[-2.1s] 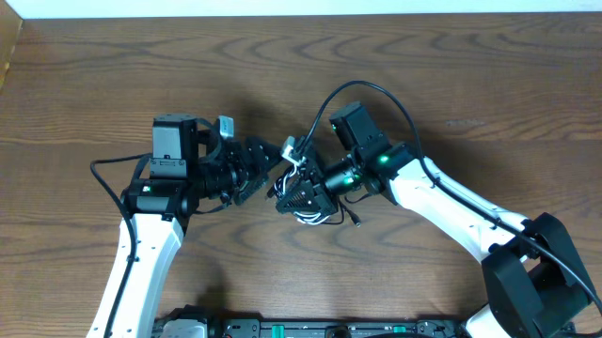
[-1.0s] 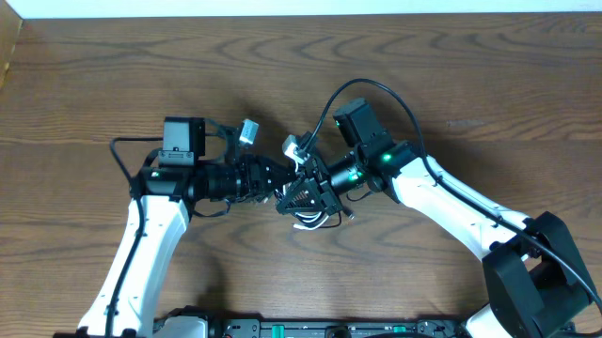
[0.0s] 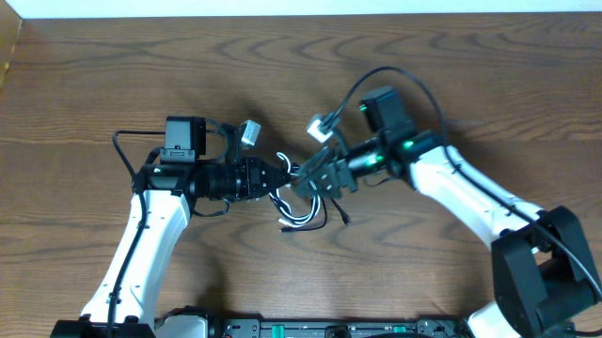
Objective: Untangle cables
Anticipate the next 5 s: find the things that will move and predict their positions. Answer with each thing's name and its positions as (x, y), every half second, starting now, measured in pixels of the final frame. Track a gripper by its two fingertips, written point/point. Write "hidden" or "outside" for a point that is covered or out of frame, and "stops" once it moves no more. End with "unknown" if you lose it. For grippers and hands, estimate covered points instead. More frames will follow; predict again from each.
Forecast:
white cable: (295, 198) (303, 205) (312, 213) (320, 220) (317, 223) (315, 225) (317, 221) stops
black cable: (307, 207) (314, 211) (320, 215) (327, 220) (327, 224) (326, 228) (323, 228) (321, 228) (321, 228) (321, 227) (320, 233)
robot's left gripper: (287, 178)/(289, 178) (294, 190)/(295, 191) (319, 208)/(320, 210) stops
robot's right gripper: (299, 186)/(302, 173) (340, 164)/(348, 162) (342, 175)/(352, 177) (334, 187)/(342, 190) (324, 199)/(333, 200) (327, 205)/(331, 205) (358, 191)/(360, 191) (350, 188)/(368, 186) (338, 186)/(354, 187) (328, 189)/(342, 192) (319, 204)/(329, 204)

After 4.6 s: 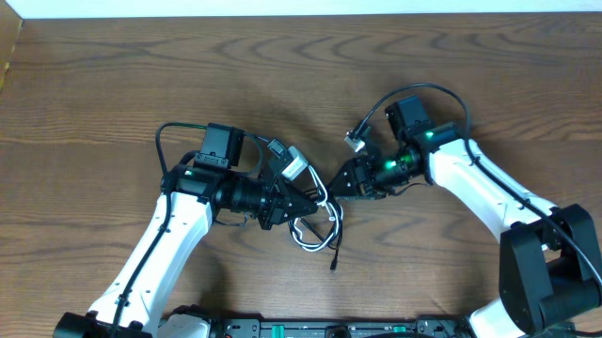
white cable: (318, 216) (317, 219) (321, 214) (317, 205) (313, 202) (310, 194) (310, 193) (312, 194) (312, 194) (310, 192) (307, 190)
black cable: (321, 227) (320, 234) (324, 234) (326, 220) (321, 216) (317, 212) stops
robot's left gripper: (315, 206)/(316, 207) (315, 206)/(316, 207) (315, 206)/(316, 207) (309, 198)/(310, 199) (308, 196)/(309, 196) (304, 185)/(305, 185) (304, 185)/(305, 185) (307, 187)/(309, 187) (309, 186)/(310, 186) (306, 182)/(308, 181) (303, 179)/(304, 179)
robot's right gripper: (326, 192)/(339, 195) (319, 207)/(327, 207) (337, 204)/(337, 204) (348, 188)/(348, 188) (348, 182)/(376, 176) (332, 196)/(346, 187) (324, 202)/(336, 191) (325, 198)/(333, 190) (329, 197)/(332, 194) (327, 199)/(332, 195) (324, 195)/(324, 195)

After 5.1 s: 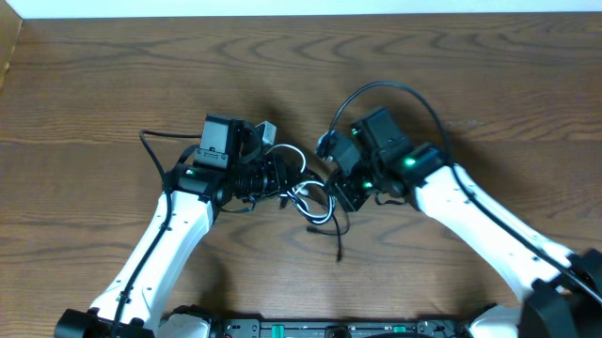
white cable: (307, 190) (301, 187) (314, 195) (320, 202) (331, 214) (347, 233) (346, 232) (343, 226) (341, 212) (341, 197) (340, 192)
black cable: (317, 208) (307, 208) (320, 213) (324, 214) (333, 224) (350, 240) (348, 241) (346, 234) (345, 222) (345, 211) (344, 208)
robot's left gripper: (299, 178)/(300, 177) (287, 177)/(289, 176) (310, 185)/(312, 185) (317, 195)/(318, 195) (334, 209)/(335, 211) (345, 222)/(346, 224) (343, 220)/(344, 222) (342, 218)/(343, 219) (343, 197)/(344, 199) (336, 183)/(338, 183) (337, 181)/(338, 181)
robot's right gripper: (324, 188)/(324, 188) (339, 171)/(342, 168) (326, 186)/(339, 176) (337, 175)/(354, 165) (339, 179)/(355, 170) (350, 201)/(363, 199) (354, 201)/(363, 199) (355, 187)/(378, 183) (366, 191)/(379, 189) (358, 198)/(368, 194) (352, 197)/(363, 190)

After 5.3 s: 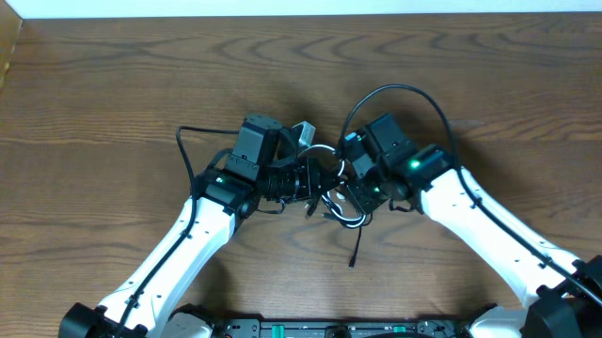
white cable: (340, 192) (340, 190) (335, 190) (327, 191) (320, 192) (312, 192) (312, 196) (317, 198) (328, 199) (333, 201) (340, 201)
black cable: (343, 208) (345, 207) (343, 208) (337, 210) (329, 212) (321, 214) (320, 215) (324, 216) (331, 219) (334, 224) (337, 223)
robot's left gripper: (336, 181)/(338, 180) (334, 180)/(336, 180) (323, 179)/(325, 178) (319, 177)/(321, 176) (303, 185)/(305, 184) (294, 184)/(296, 183) (294, 184)/(296, 183) (302, 186)/(304, 186) (319, 184)/(321, 185) (329, 186)/(331, 186) (333, 189)/(335, 189)
robot's right gripper: (347, 194)/(357, 186) (351, 181)/(351, 181) (344, 184)/(344, 184) (340, 185)/(340, 185) (329, 179)/(329, 179) (332, 169)/(332, 169) (349, 170)/(349, 170) (360, 172)/(366, 169) (346, 193)/(354, 188) (343, 195)/(352, 187) (347, 196)/(358, 186)

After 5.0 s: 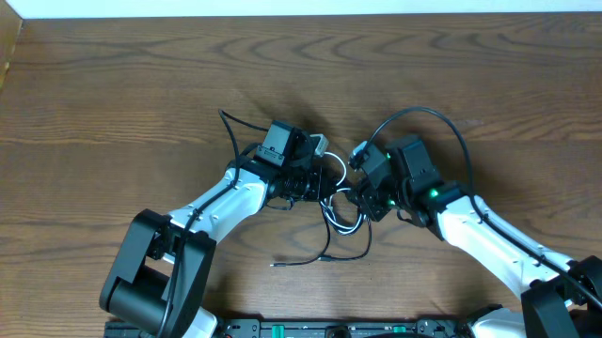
robot's right gripper: (347, 196)/(358, 186) (354, 197)/(363, 190) (363, 190)/(363, 190) (382, 186)/(392, 184) (358, 195)/(370, 189) (360, 197)/(373, 190) (400, 180)/(421, 177) (412, 180)/(433, 178) (365, 189)/(379, 177) (347, 199)/(355, 189) (343, 197)/(350, 186)

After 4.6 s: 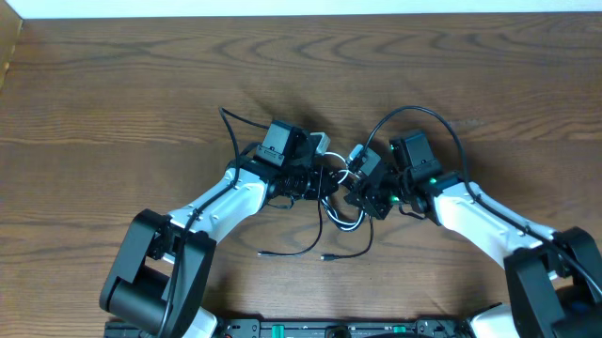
robot's right gripper: (346, 198)/(353, 188) (342, 197)/(349, 186) (339, 193)/(345, 184) (348, 209)/(350, 205) (350, 191)/(359, 180) (355, 196)/(363, 186) (351, 203)/(357, 195) (340, 197)/(347, 188) (345, 193)/(353, 182) (344, 193)/(352, 183) (351, 191)/(352, 190)

